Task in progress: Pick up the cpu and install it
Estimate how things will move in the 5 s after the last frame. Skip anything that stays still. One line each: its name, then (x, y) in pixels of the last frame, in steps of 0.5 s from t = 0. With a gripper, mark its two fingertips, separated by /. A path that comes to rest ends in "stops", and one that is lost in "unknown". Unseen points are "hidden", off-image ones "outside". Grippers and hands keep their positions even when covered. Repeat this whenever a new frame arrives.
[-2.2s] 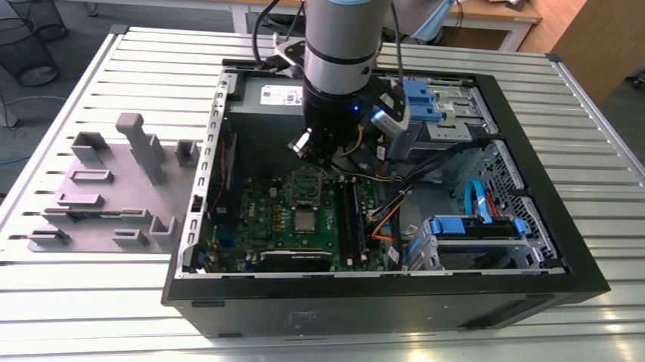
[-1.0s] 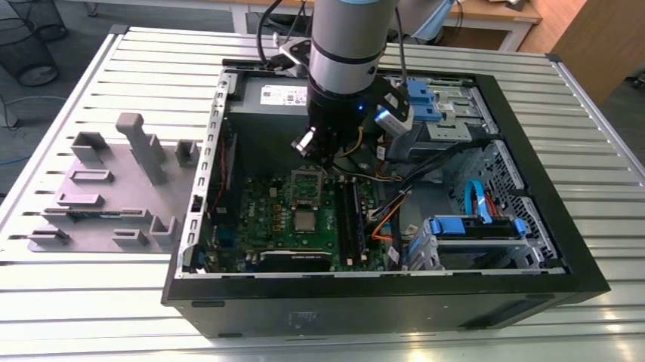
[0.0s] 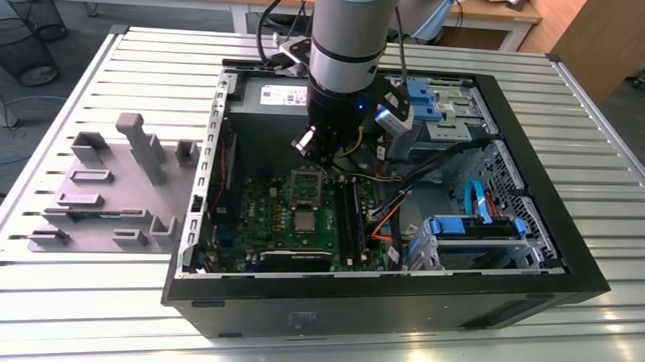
gripper: (327, 172)/(327, 172) (327, 171)/(327, 171) (327, 172)/(327, 172) (327, 172)/(327, 172) (327, 172)/(327, 172) (327, 173)/(327, 173) (327, 175)/(327, 175) (327, 177)/(327, 178) (326, 180)/(326, 181) (326, 184)/(326, 184) (326, 188)/(326, 188)

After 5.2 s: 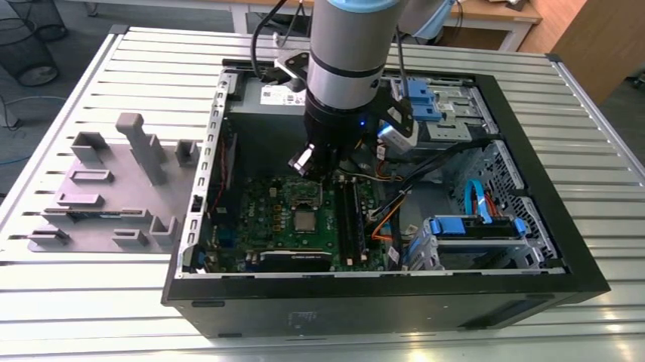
metal CPU socket load plate: (303, 194) (304, 202) (304, 210) (304, 219) stops
gripper: (326, 189)/(326, 189) (327, 193)/(326, 193) (327, 196)/(327, 196) (327, 197)/(327, 197) (327, 197)/(327, 197) (327, 197)/(327, 197) (326, 198)/(326, 198) (324, 202)/(324, 202) stops

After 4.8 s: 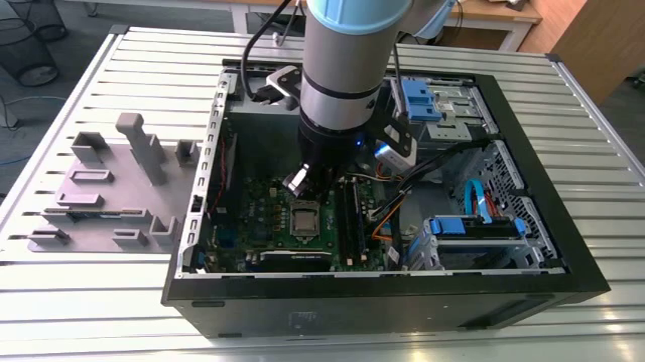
gripper: (323, 207)/(323, 207) (323, 206)/(323, 206) (323, 205)/(323, 205) (323, 202)/(323, 202) (323, 200)/(323, 200) (323, 198)/(323, 199) (323, 198)/(323, 198) (323, 196)/(323, 196) (323, 194)/(323, 194) (323, 192)/(323, 192) (323, 186)/(323, 186)

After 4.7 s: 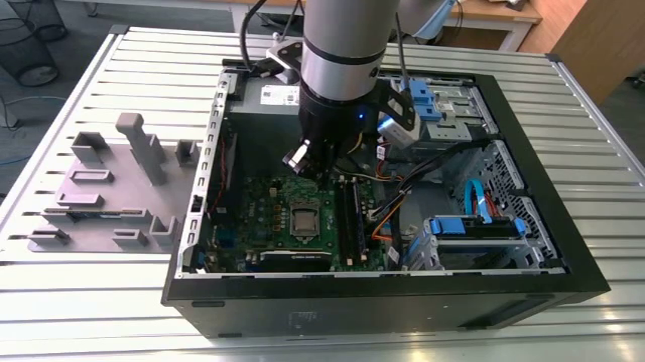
gripper: (323, 189)/(323, 190) (322, 184)/(322, 184) (322, 180)/(322, 180) (322, 178)/(322, 178) (322, 174)/(322, 174) (322, 169)/(322, 169) (323, 169)/(323, 169) (327, 169)/(327, 170) (331, 171)/(331, 171) (331, 174)/(331, 174) (331, 177)/(331, 177)

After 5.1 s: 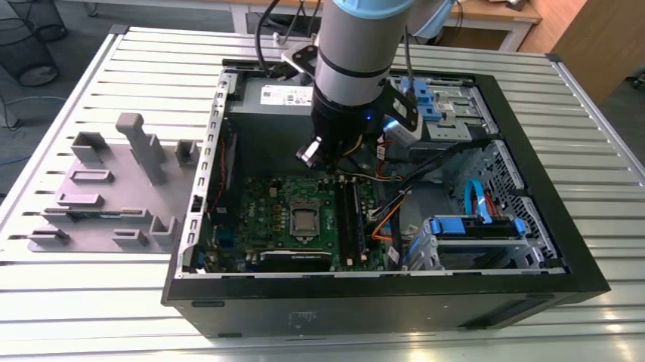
gripper: (331, 177)/(331, 177) (331, 180)/(331, 180) (331, 183)/(331, 183) (330, 187)/(330, 188) (328, 192)/(328, 192) (327, 194)/(327, 194) (327, 195)/(327, 195) (327, 198)/(327, 198) (327, 201)/(327, 202) (327, 205)/(327, 205) (327, 208)/(327, 209)

